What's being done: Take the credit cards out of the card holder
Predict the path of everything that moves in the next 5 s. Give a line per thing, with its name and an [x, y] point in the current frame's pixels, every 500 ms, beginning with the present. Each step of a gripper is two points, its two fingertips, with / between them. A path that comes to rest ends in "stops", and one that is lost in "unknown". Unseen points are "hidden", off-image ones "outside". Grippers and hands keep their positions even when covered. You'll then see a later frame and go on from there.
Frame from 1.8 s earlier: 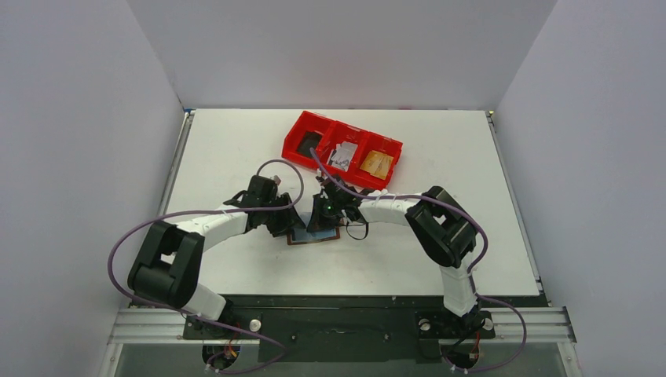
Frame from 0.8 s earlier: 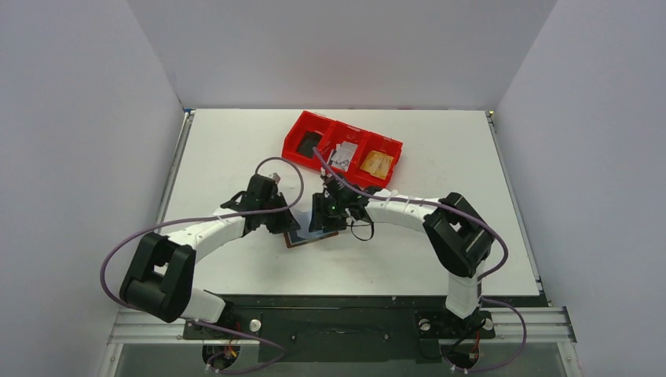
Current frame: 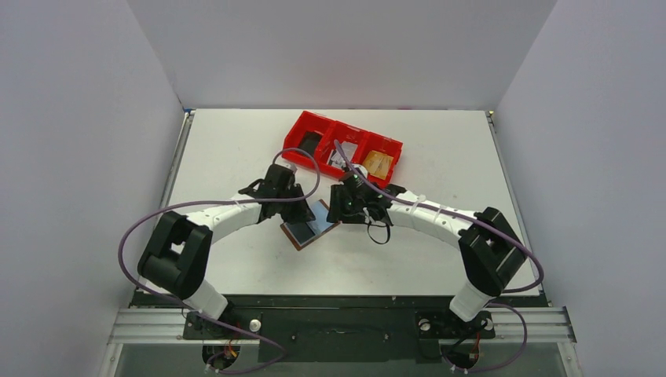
robot's left gripper: [311, 218]/[315, 217] [314, 213]/[326, 208] [321, 214]/[326, 212] [327, 223]/[330, 222] [318, 220]/[324, 218] [287, 225]/[294, 221] [285, 230]/[290, 228] [286, 232]/[291, 230] stops
robot's right gripper: [329, 219]/[342, 219] [334, 214]/[348, 215] [340, 216]/[354, 217] [341, 217]/[354, 217] [338, 213]/[351, 213] [307, 223]/[319, 221] [301, 233]/[313, 231] [300, 229]/[311, 227] [300, 232]/[311, 230] [300, 235]/[312, 234] [305, 231]/[315, 232]

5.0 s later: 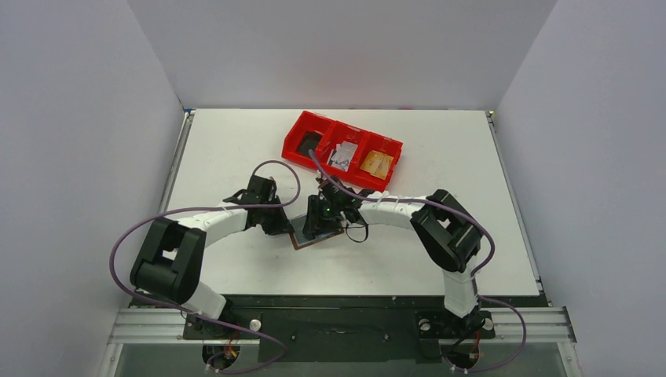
robot's right gripper: [305, 231]/[315, 232] [305, 227]/[314, 229] [308, 228]/[314, 231] [313, 227]/[315, 229] stops

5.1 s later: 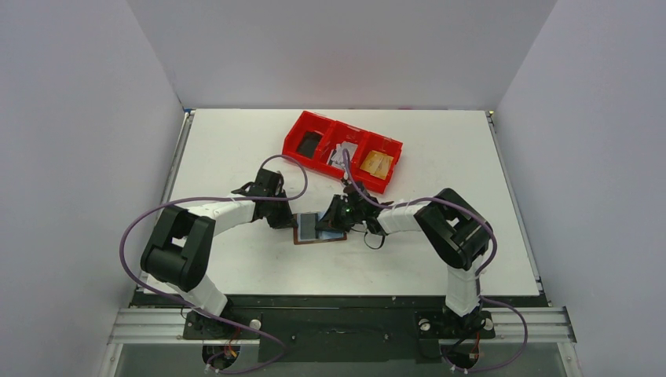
black credit card: [308, 226] [312, 225] [316, 225] [320, 225] [326, 225] [334, 224] [337, 224] [335, 221] [330, 208] [324, 197] [320, 191]
robot's left gripper: [296, 225]/[297, 225] [298, 225]/[299, 224] [298, 224]/[300, 224] [298, 224]/[300, 224] [299, 224]/[300, 224] [299, 224]/[300, 224] [298, 224]/[301, 223] [294, 213]/[306, 209] [300, 206]/[311, 200] [310, 202]/[318, 195] [315, 198]/[321, 192]
robot's right gripper: [317, 226]/[318, 227] [321, 226]/[322, 226] [325, 225]/[326, 226] [329, 225]/[330, 225] [333, 225]/[334, 225] [341, 225]/[343, 225] [344, 224]/[346, 225] [342, 220]/[343, 221] [337, 207]/[338, 207] [331, 196]/[332, 197] [326, 190]/[327, 191]

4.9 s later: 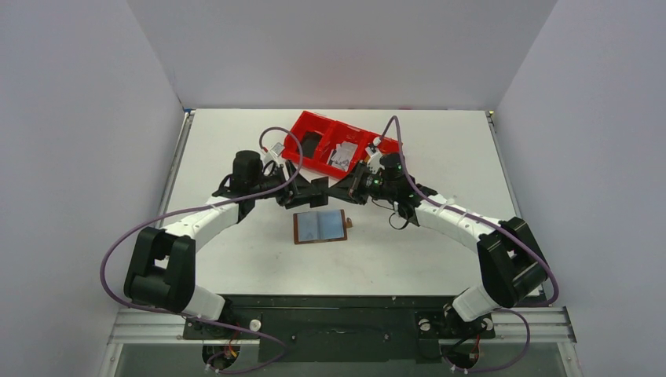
black credit card: [319, 192] [322, 190] [319, 193] [314, 176] [307, 147] [303, 129] [305, 135] [308, 139] stops
robot's left gripper: [314, 198]/[321, 192] [319, 191]/[319, 190] [318, 194]/[318, 193] [312, 168]/[313, 167] [305, 141]/[307, 141] [303, 135]/[305, 135] [306, 137]/[307, 137] [306, 136]/[310, 135] [302, 135]/[314, 135] [292, 121]/[307, 120] [281, 149]/[297, 147]
robot's right gripper: [327, 191]/[328, 192] [329, 192]/[330, 192] [330, 190]/[346, 199] [348, 188]/[368, 196] [355, 189]/[376, 196] [360, 192]/[381, 199] [363, 194]/[384, 201] [363, 195]/[385, 201] [363, 195]/[385, 202] [363, 195]/[385, 202] [358, 198]/[380, 204]

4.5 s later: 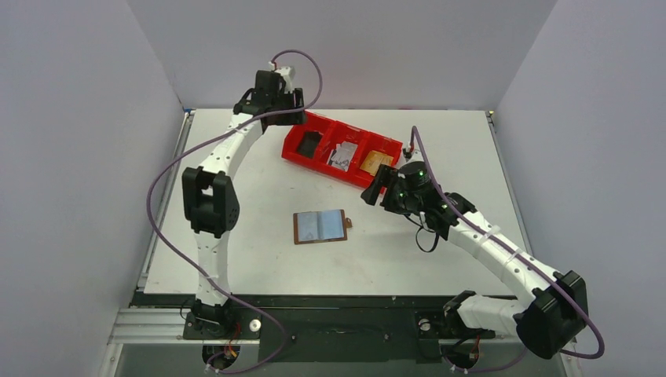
robot's left gripper: [291, 120]/[306, 120] [280, 151]/[296, 149] [278, 195]/[294, 191] [281, 220]/[296, 216] [282, 224]/[297, 219] [285, 228]/[299, 223] [287, 229]/[300, 225] [288, 229]/[299, 225] [291, 230]/[295, 229] [301, 231]/[303, 230] [303, 228]/[305, 228]
robot's right gripper: [363, 195]/[385, 202] [357, 199]/[379, 205] [346, 211]/[368, 216] [347, 216]/[370, 219] [344, 218]/[364, 219] [340, 219]/[357, 219] [350, 220]/[353, 220] [354, 212]/[356, 212] [343, 202]/[345, 202] [329, 208]/[331, 207] [310, 215]/[313, 215]

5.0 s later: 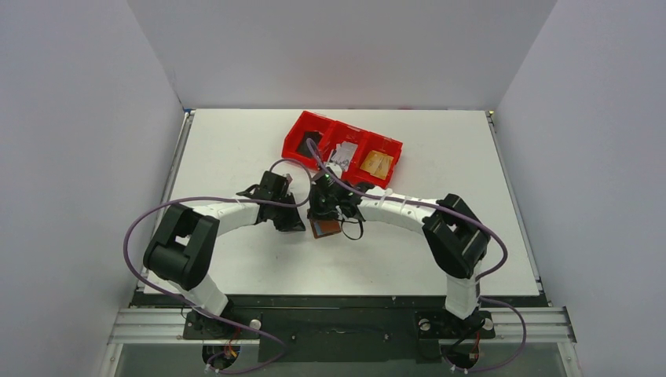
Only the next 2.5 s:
robot's left gripper: [303, 228]/[305, 227] [293, 224]/[294, 223] [282, 211]/[285, 210] [282, 200]/[292, 197] [287, 189]/[302, 186] [285, 187]/[300, 185]
robot's right gripper: [309, 216]/[311, 216] [308, 216]/[314, 217] [298, 209]/[317, 211] [310, 187]/[329, 191] [343, 182]/[365, 188] [345, 182]/[367, 187]

